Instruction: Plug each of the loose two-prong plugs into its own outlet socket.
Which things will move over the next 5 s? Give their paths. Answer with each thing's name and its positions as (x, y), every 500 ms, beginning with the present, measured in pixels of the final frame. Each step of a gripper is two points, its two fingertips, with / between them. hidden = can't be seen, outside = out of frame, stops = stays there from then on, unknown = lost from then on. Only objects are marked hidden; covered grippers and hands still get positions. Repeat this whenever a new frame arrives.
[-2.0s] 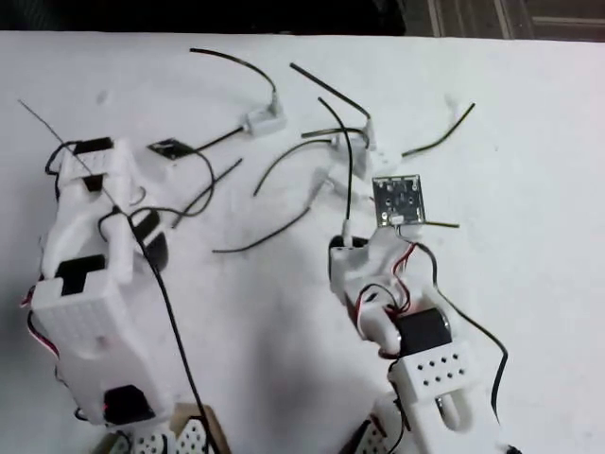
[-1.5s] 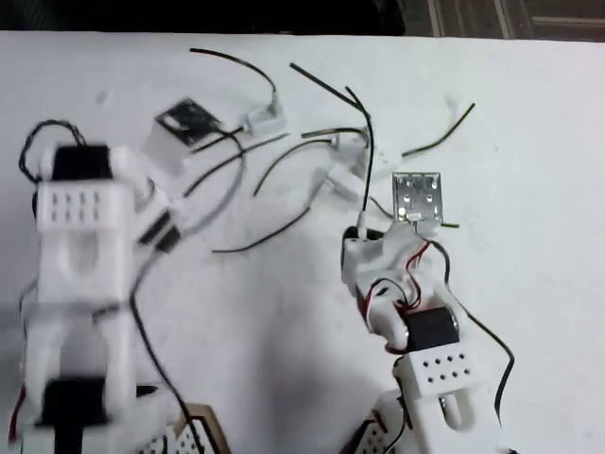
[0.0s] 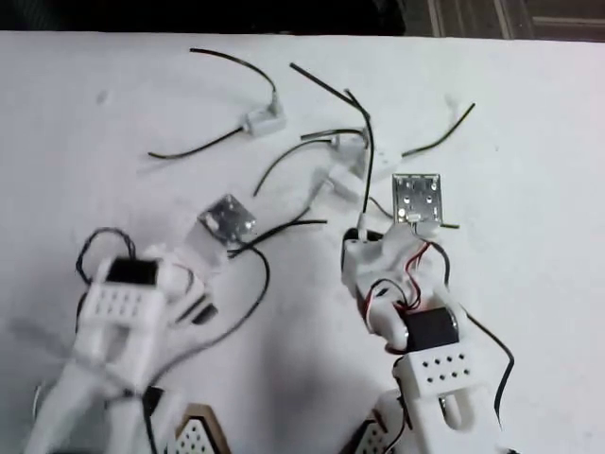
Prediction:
white two-prong plug with wire: (362, 230) (362, 230) (362, 230) (363, 230) (363, 230) (363, 230) (334, 242) (285, 261) (244, 275) (233, 283) (234, 303)
white outlet socket with wire: (205, 270) (189, 255) (198, 258) (207, 261) (216, 264) (216, 280) (216, 287) stops
left gripper: (193, 260)/(210, 282) (170, 240)/(181, 252) (182, 249)/(193, 259) (194, 258)/(205, 266) (208, 265)/(218, 272) (207, 284)/(217, 292) (186, 283)/(195, 289) (152, 268)/(160, 271) (117, 246)/(125, 248) (158, 242)/(165, 242) (214, 264)/(220, 266)
right gripper: (354, 230)/(369, 232) (354, 230)/(369, 232) (355, 230)/(369, 232) (355, 230)/(369, 232) (355, 230)/(370, 232) (355, 230)/(370, 232) (325, 242)/(340, 241) (275, 263)/(290, 256) (231, 277)/(246, 265) (218, 282)/(233, 268) (220, 309)/(234, 289)

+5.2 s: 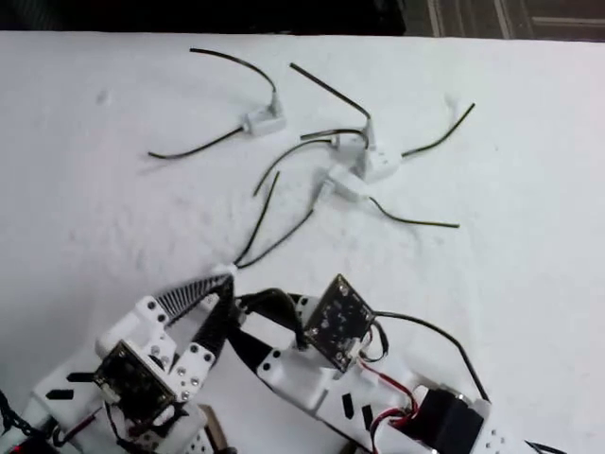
white two-prong plug with wire: (236, 310) (239, 285) (240, 270) hidden hidden hidden hidden hidden hidden hidden hidden
white outlet socket with wire: (214, 288) (214, 288) (216, 285) (222, 279) (226, 276) (224, 282) hidden hidden hidden hidden hidden
left gripper: (227, 273)/(233, 276) (168, 275)/(174, 276) (131, 277)/(137, 278) (126, 282)/(132, 283) (122, 287)/(128, 287) (122, 287)/(128, 287) (122, 287)/(128, 287) (122, 287)/(128, 287) (111, 300)/(162, 312) (93, 305)/(154, 313) (93, 305)/(155, 314)
right gripper: (225, 321)/(237, 299) (224, 292)/(238, 277) (218, 278)/(233, 267) (204, 285)/(219, 275) (194, 292)/(209, 283) (198, 297)/(214, 288) (205, 307)/(219, 297) (210, 307)/(224, 296) (220, 296)/(234, 285) (214, 268)/(229, 257) (231, 228)/(250, 218)

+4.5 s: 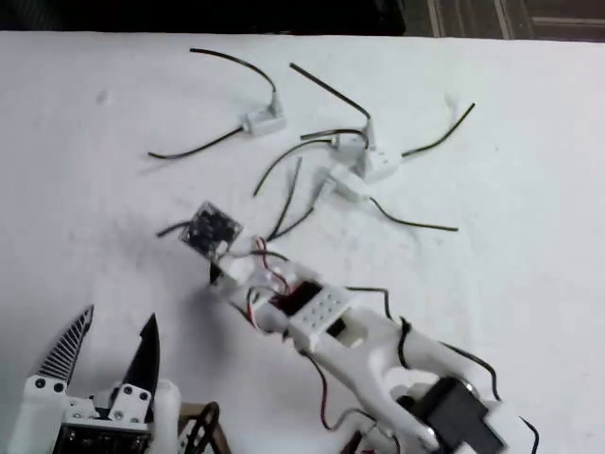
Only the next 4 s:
left gripper: (93, 305)/(154, 313) (93, 305)/(155, 314) (94, 306)/(155, 315) (94, 306)/(113, 310) (112, 275)/(118, 277) (143, 284)/(150, 286) (156, 297)/(162, 299) stops
right gripper: (214, 268)/(229, 257) (231, 228)/(250, 218) (249, 188)/(271, 178) (307, 206)/(323, 200) (338, 246)/(347, 244) (348, 279)/(356, 277) (355, 296)/(363, 294) (357, 303)/(365, 301) (357, 304)/(365, 302)

